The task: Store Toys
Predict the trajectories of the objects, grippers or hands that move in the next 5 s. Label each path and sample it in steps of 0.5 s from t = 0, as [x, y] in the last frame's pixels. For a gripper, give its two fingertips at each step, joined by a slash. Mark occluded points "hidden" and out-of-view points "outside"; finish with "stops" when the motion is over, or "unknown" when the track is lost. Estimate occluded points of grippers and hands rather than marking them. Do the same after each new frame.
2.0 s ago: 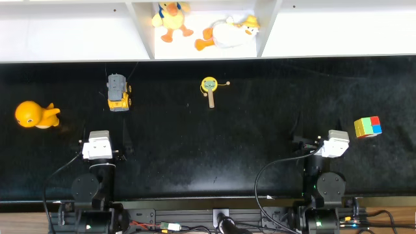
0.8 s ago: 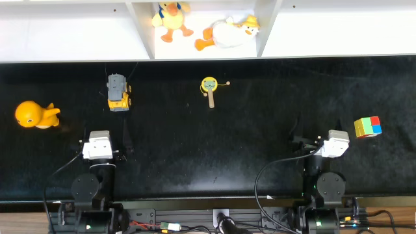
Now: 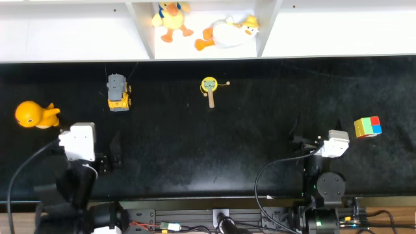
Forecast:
robot's left gripper: [79, 131]/[117, 131] [74, 127]/[110, 128] [75, 119]/[110, 125] [71, 112]/[104, 120] [72, 127]/[103, 134] [48, 137]/[81, 137] [13, 149]/[50, 148] [9, 141]/[43, 141] [1, 131]/[36, 133] [5, 119]/[38, 120] [8, 119]/[40, 119]

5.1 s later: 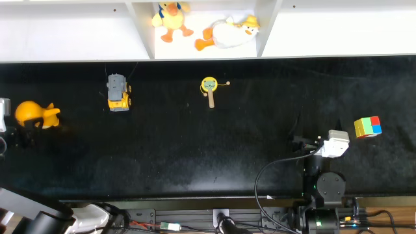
orange rubber dinosaur toy: [37, 115] [37, 115] [33, 114] [41, 89] [31, 62] [25, 46] [29, 35] [34, 35] [40, 36] [43, 34] [45, 31]
robot's left gripper: [9, 118]/[41, 118] [16, 119]/[38, 119] [22, 117]/[27, 117] [31, 91]/[36, 92] [20, 69]/[26, 68] [20, 46]/[26, 45] [20, 40]/[26, 39] [23, 40]/[29, 39] [30, 42]/[37, 41] [34, 40]/[41, 38] [36, 35]/[45, 33]

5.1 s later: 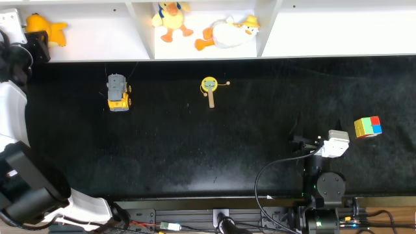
grey and yellow toy truck: [118, 93] [118, 93] [118, 93] [118, 93] [118, 93] [118, 93] [118, 93] [118, 93] [118, 93] [116, 94] [111, 99]
robot's left gripper: [35, 35]/[46, 33] [33, 35]/[64, 30] [33, 55]/[66, 48] [51, 85]/[86, 80] [87, 104]/[120, 102] [93, 101]/[124, 99] [99, 95]/[130, 94] [103, 95]/[129, 94] [109, 93]/[123, 93] [109, 96]/[123, 96] [100, 100]/[115, 99]

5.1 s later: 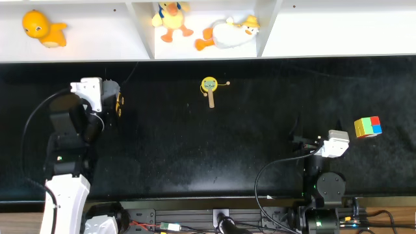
grey and yellow toy truck: [110, 99] [108, 79] [107, 58] [106, 44] [107, 39] [108, 36] stops
robot's left gripper: [98, 97]/[113, 97] [89, 74]/[106, 74] [91, 51]/[107, 51] [95, 40]/[111, 41] [95, 36]/[111, 37] [97, 31]/[113, 32] [100, 33]/[114, 34] [95, 42]/[127, 43] [84, 69]/[119, 69] [83, 111]/[119, 108] [85, 120]/[121, 116]

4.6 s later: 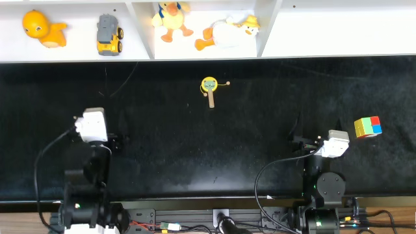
robot's left gripper: [86, 113]/[122, 111] [84, 122]/[120, 118] stops
robot's right gripper: [302, 114]/[339, 119] [302, 114]/[339, 119] [302, 114]/[339, 119] [302, 114]/[339, 119] [302, 114]/[339, 119] [300, 114]/[337, 119] [288, 114]/[324, 116] [260, 109]/[298, 109] [229, 106]/[264, 110] [211, 106]/[243, 109] [208, 96]/[238, 97]

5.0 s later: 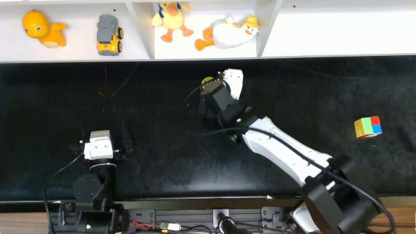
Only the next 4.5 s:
yellow rattle drum with wooden handle: [211, 90] hidden hidden [211, 90] [210, 90] [210, 90] hidden hidden hidden [299, 42]
robot's right gripper: [208, 96]/[238, 97] [203, 104]/[233, 101] [197, 108]/[227, 105] [197, 104]/[226, 101] [203, 101]/[223, 99] [210, 101]/[212, 101] [230, 117]/[233, 117] [283, 117]/[286, 118] [307, 93]/[311, 93] [300, 60]/[304, 59]

